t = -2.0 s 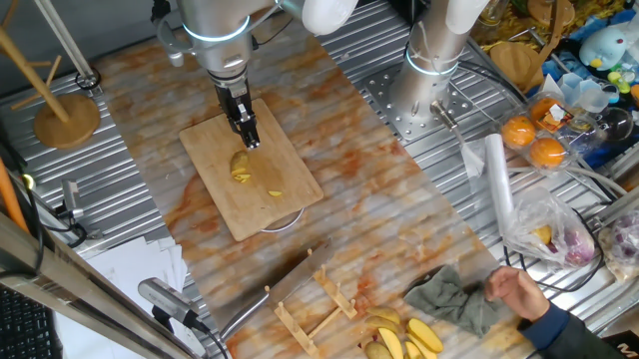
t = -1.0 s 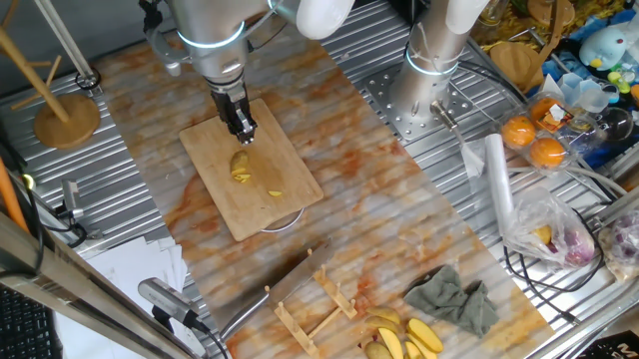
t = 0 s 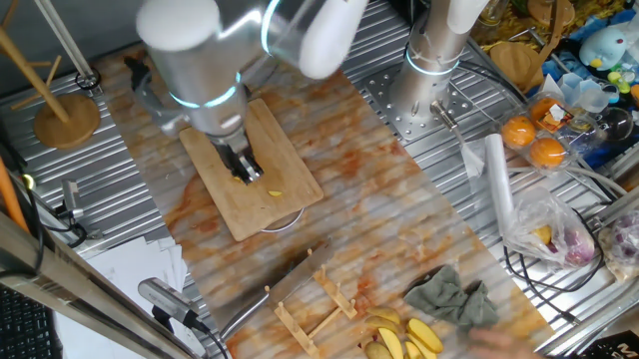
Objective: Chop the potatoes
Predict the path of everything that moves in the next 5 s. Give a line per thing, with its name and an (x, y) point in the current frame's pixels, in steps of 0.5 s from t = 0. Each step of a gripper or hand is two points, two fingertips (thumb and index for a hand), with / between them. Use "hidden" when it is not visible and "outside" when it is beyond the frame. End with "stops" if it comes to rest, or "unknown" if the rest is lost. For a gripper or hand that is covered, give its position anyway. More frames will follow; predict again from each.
grey-green cloth: (452, 300) (446, 297) (473, 301) (500, 304) (488, 283) (457, 249) (451, 268) (444, 292) (458, 278) (462, 267) (456, 268)
hand on the right: (473, 352)/(470, 334) (470, 324)/(454, 301) (486, 324)/(476, 297) (503, 323)/(498, 292) (500, 298)/(493, 271) (464, 266)/(455, 241) (470, 279)/(452, 258) (460, 306)/(443, 286) (470, 292)/(459, 269) (483, 288)/(472, 261) outside
gripper: (246, 178)/(246, 178) (250, 191)/(250, 191) (252, 188)/(252, 188) (251, 189)/(251, 189) (251, 190)/(251, 190) (257, 197)/(252, 193) (279, 236)/(266, 224) (289, 252)/(277, 240) (287, 250)/(281, 243) (288, 251)/(279, 244) (295, 264)/(280, 249)

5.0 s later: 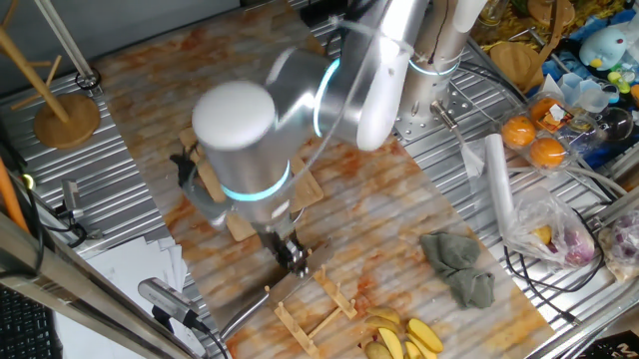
gripper: (297, 269)/(280, 252) (298, 276)/(283, 261) (300, 283)/(282, 265) (304, 290)/(286, 271) (305, 292)/(288, 274) (303, 291)/(291, 279) (303, 291)/(291, 279) (303, 292)/(291, 280) (302, 292)/(291, 280) (295, 285)/(295, 284) (291, 278)/(290, 278)

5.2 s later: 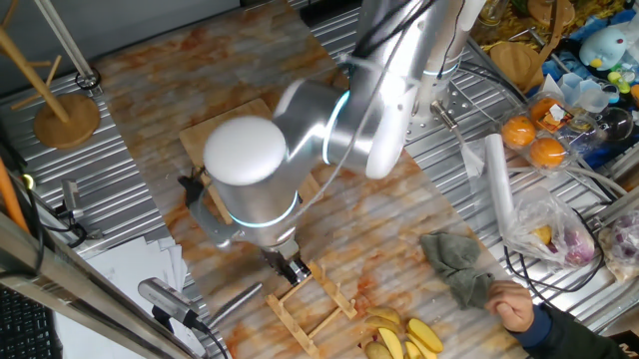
steel cleaver knife: (270, 278) (261, 249) (245, 213) (236, 190) (227, 199) (228, 201) (225, 187) (222, 171) (224, 163) stops
wooden peg rack: (312, 304) (311, 304) (312, 302) (316, 297) (308, 314) stops
hand on the right: (496, 307)/(487, 305) (497, 305)/(488, 303) (496, 304)/(486, 303) (495, 303)/(485, 302) (495, 303)/(485, 302) (496, 304)/(486, 303) (496, 304)/(486, 303) (495, 304)/(485, 303) (492, 309)/(483, 307) (489, 327)/(480, 321) (485, 314)/(476, 303)
gripper: (291, 275)/(290, 274) (285, 252)/(285, 251) (265, 214)/(265, 214) (252, 190)/(252, 189) (243, 200)/(242, 200) (243, 201)/(242, 200) (243, 197)/(243, 196) (238, 170)/(238, 170) stops

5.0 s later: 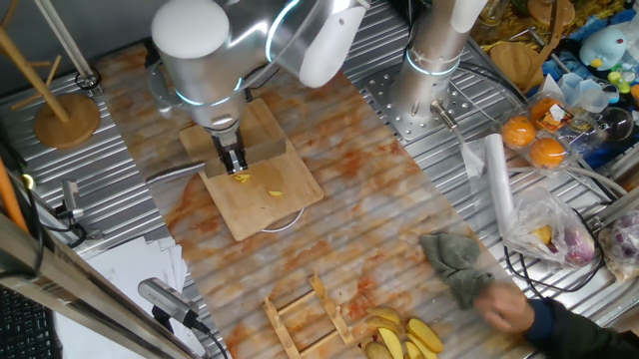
hand on the right: (485, 314)/(476, 303) (469, 296)/(461, 277) (465, 290)/(458, 271) stops

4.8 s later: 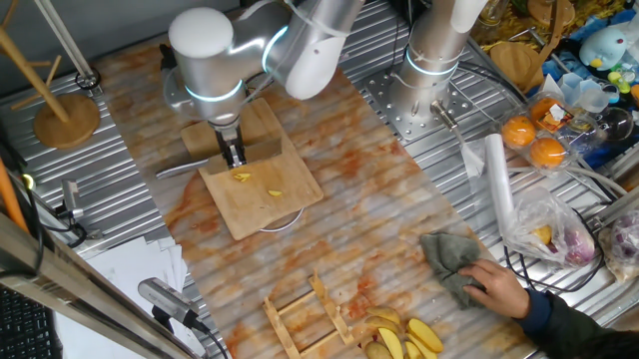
steel cleaver knife: (225, 158) (219, 148) (217, 146) (218, 149) (218, 151) (219, 154) (218, 154) (218, 155) (220, 156) stops
gripper: (235, 165)/(235, 164) (231, 149)/(230, 149) (229, 154)/(229, 153) (229, 157)/(229, 156) (230, 159)/(230, 158) (230, 160)/(229, 160) (229, 163)/(229, 162) (230, 164)/(230, 163) (230, 161)/(230, 161) (235, 161)/(235, 161) (236, 162)/(235, 162)

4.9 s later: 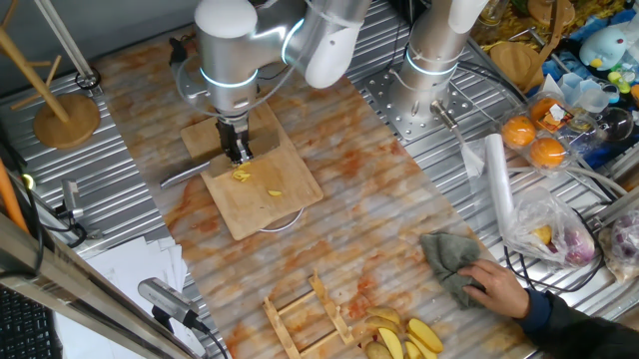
steel cleaver knife: (225, 159) (223, 151) (222, 148) (223, 148) (224, 151) (226, 151) (228, 152) (228, 150) stops
gripper: (235, 164)/(235, 164) (236, 163)/(236, 163) (235, 153)/(234, 153) (232, 156)/(232, 156) (233, 159)/(233, 158) (237, 158)/(236, 158) (239, 157)/(239, 157) (240, 161)/(240, 160) (237, 161)/(237, 160) (237, 151)/(237, 151) (238, 154)/(237, 154)

